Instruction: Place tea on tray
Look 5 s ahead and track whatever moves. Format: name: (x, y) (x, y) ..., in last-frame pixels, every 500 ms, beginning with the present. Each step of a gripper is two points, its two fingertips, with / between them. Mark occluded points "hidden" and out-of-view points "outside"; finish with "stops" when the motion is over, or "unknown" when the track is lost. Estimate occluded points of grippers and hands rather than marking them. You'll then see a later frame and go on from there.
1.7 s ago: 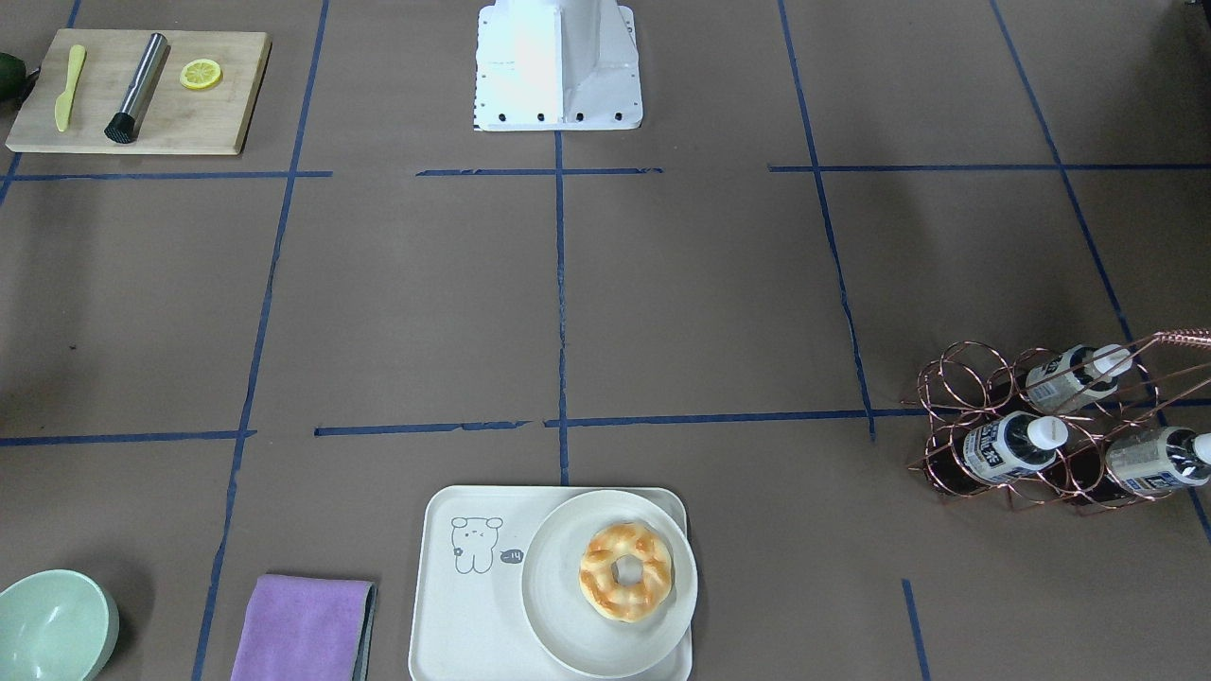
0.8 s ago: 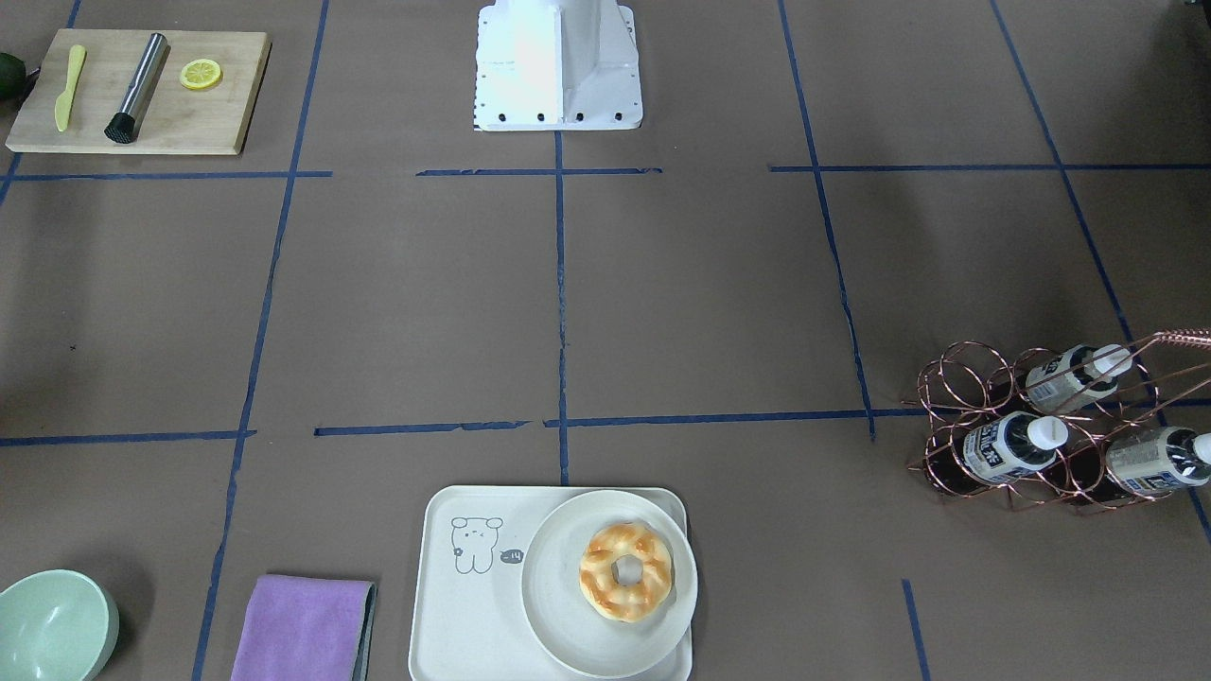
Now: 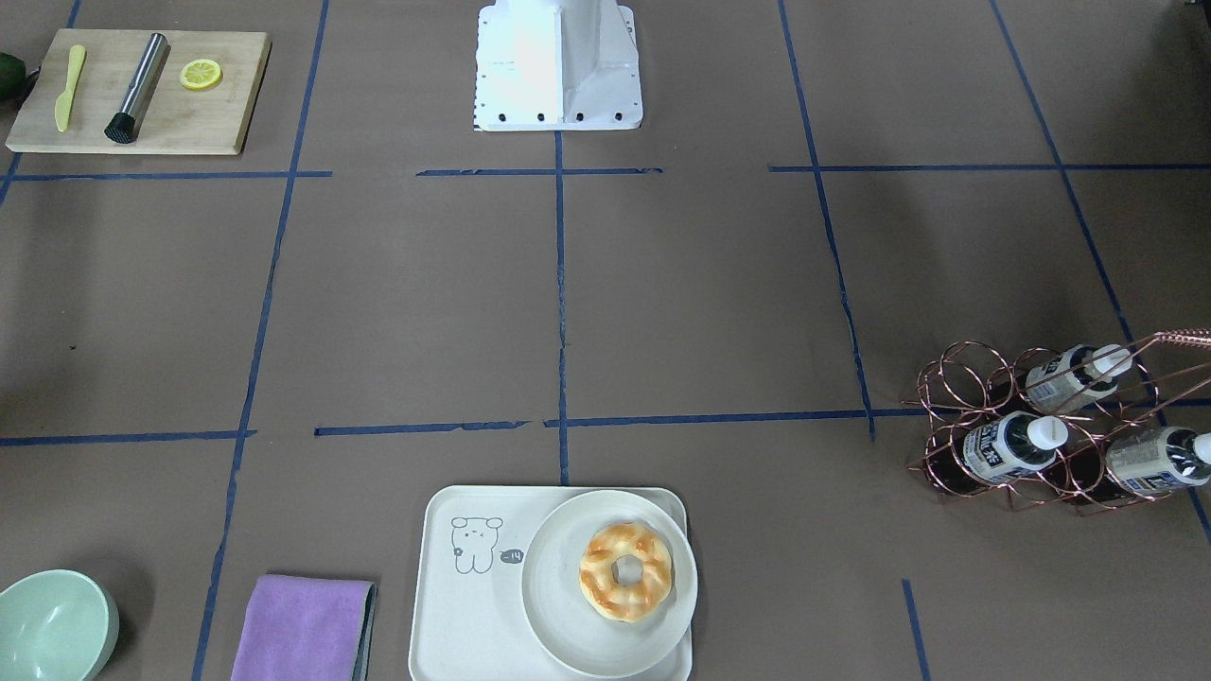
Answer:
robot's left gripper: outside outside/(1180, 268) (1191, 314)/(1113, 302) (1162, 333)/(1093, 325) (1140, 351)/(1078, 344) (1132, 358)/(1077, 351) (1131, 367)/(1075, 360) stops

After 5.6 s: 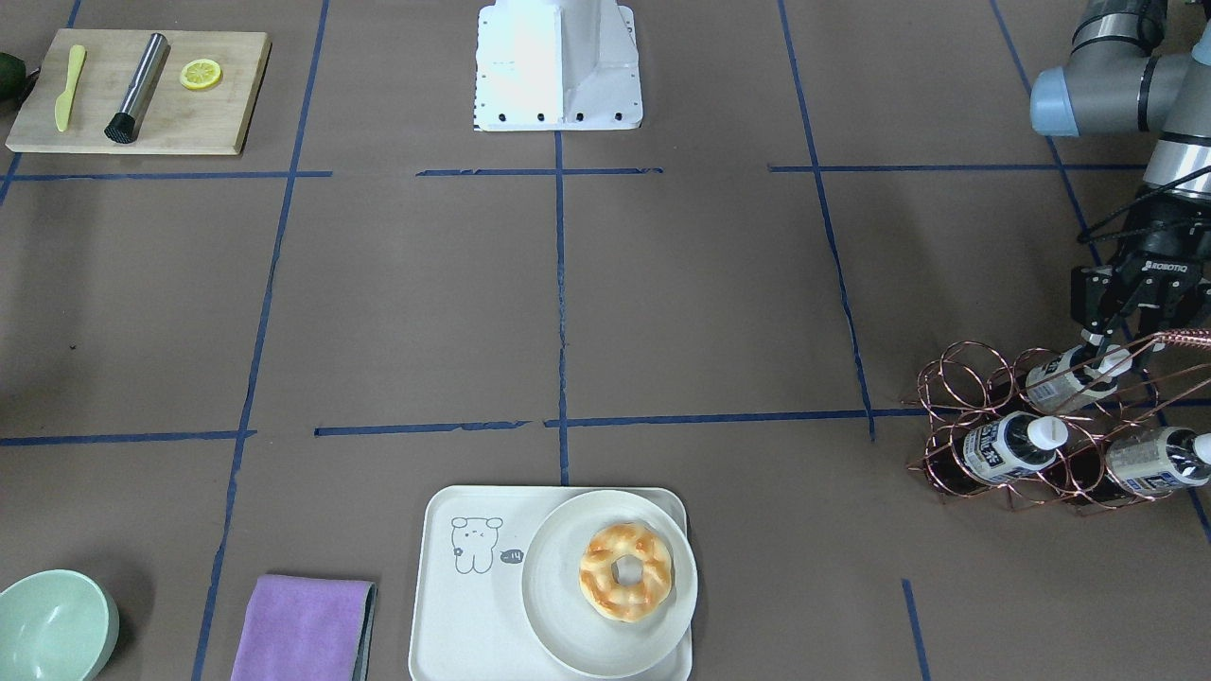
tea bottle with white cap: (1062, 380) (1068, 382) (1076, 383) (1089, 376) (1105, 352) (1108, 326) (1060, 293) (1013, 260) (930, 246) (793, 261) (657, 276)
robot's left gripper: (1130, 370)/(1087, 365) (1126, 372)/(1097, 368) (1144, 376)/(1113, 372) (1160, 371)/(1129, 367) (1187, 333)/(1156, 328) outside/(1206, 284) outside (1183, 189)/(1156, 181) (1015, 212)/(985, 207) (832, 213)/(800, 212) (688, 226)/(656, 225)

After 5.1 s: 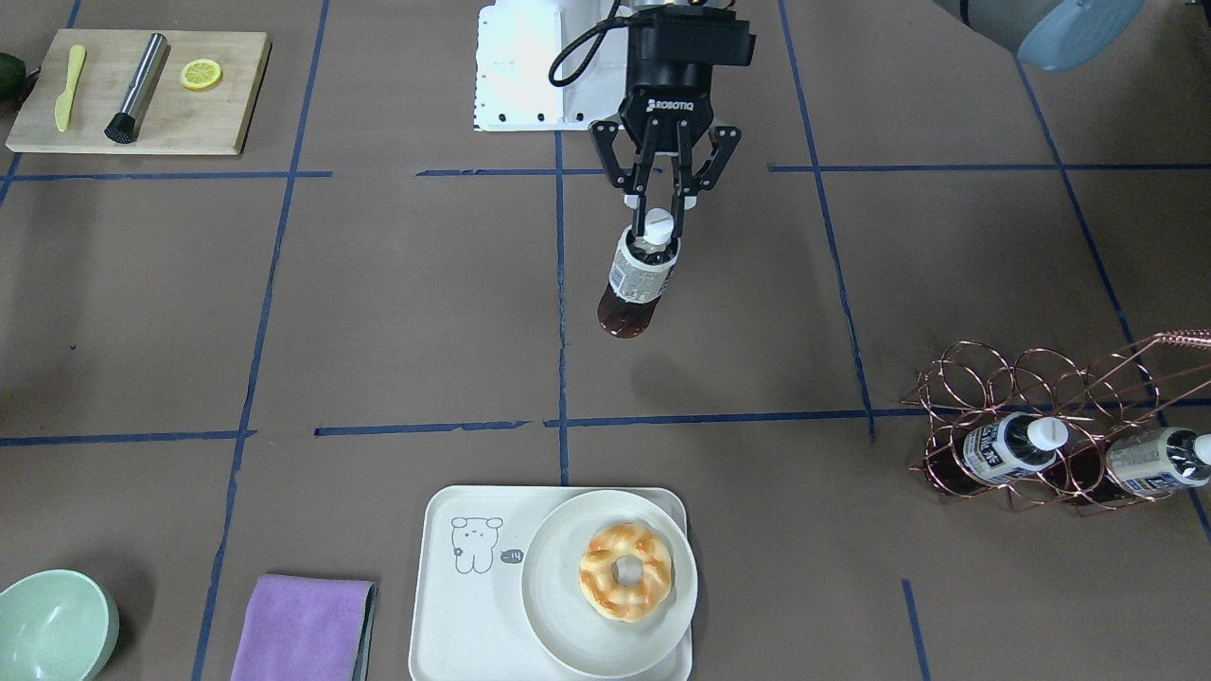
tea bottle with white cap: (638, 278) (609, 304) (579, 330) (564, 344) stops
robot's left gripper: (672, 234)/(640, 234) (592, 289)/(562, 292) (578, 305)/(549, 308) (586, 302)/(537, 306) (599, 253)/(512, 253) (733, 232)/(647, 228) (944, 244)/(861, 241) (1207, 262)/(1117, 253) outside outside outside
robot's right gripper: outside outside outside outside outside outside outside outside outside (15, 236)/outside (248, 221)/(164, 244)

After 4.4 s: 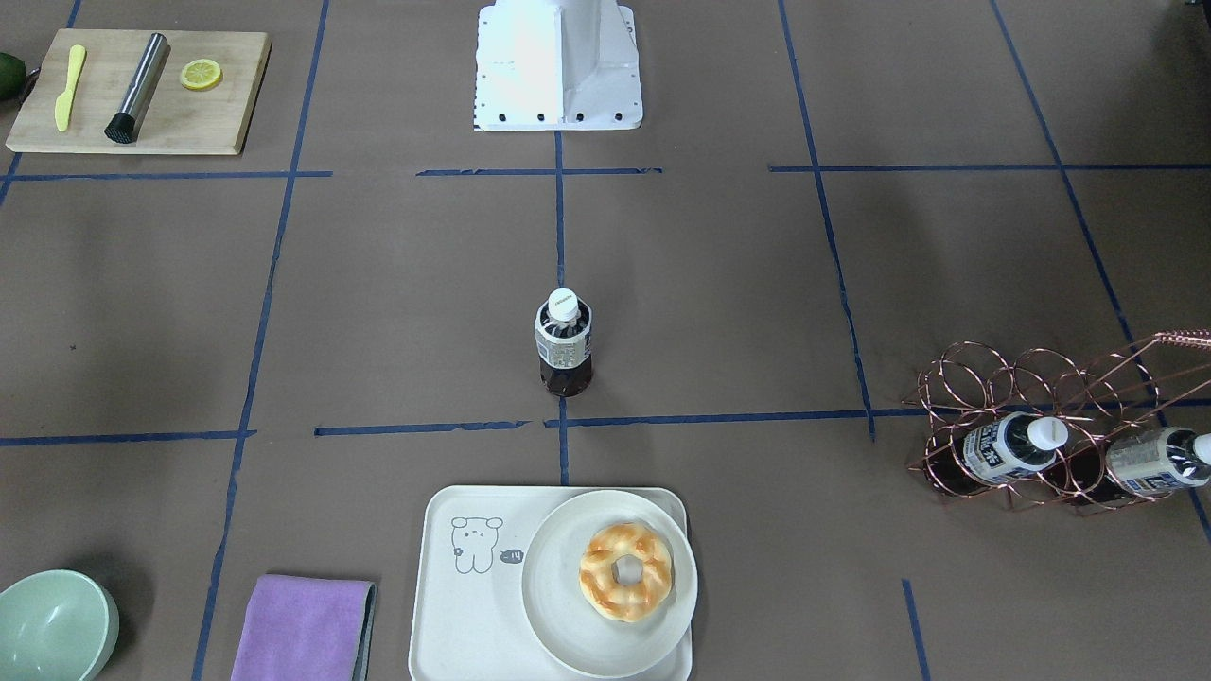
robot's right gripper: outside (180, 225)/(94, 248) (395, 231)/(308, 248) (521, 260)/(433, 271) (553, 266)/(464, 275) (586, 278)/(496, 283) (612, 316)/(528, 315) (597, 311)/(525, 314) (598, 304)/(536, 307) (595, 301)/(542, 304) (586, 304)/(549, 306)

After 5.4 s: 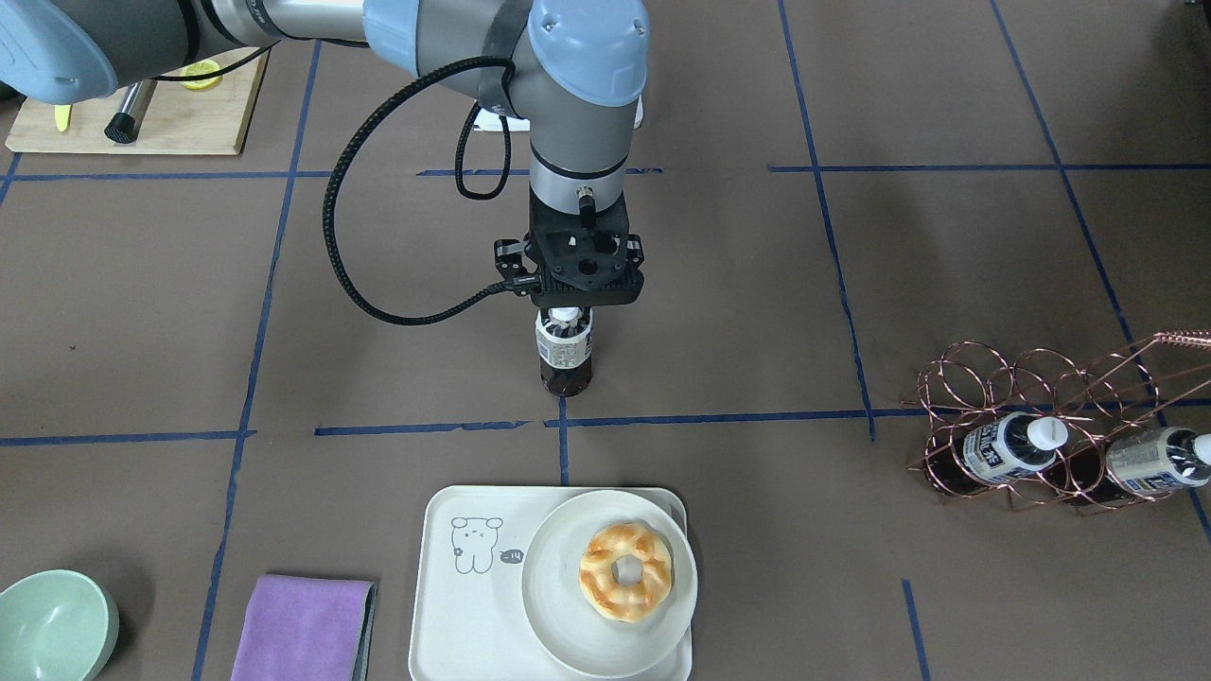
tea bottle with white cap: (564, 344) (557, 349) (521, 433) (484, 513) (460, 527) (448, 533) stops
robot's right gripper: (583, 307)/(545, 310) (577, 314)/(547, 316) (536, 373)/(502, 373) (490, 500)/(453, 501) (462, 527)/(426, 527) (466, 523)/(428, 523) (489, 520)/(395, 523) (403, 499)/(291, 505) (149, 399)/(36, 423) outside outside

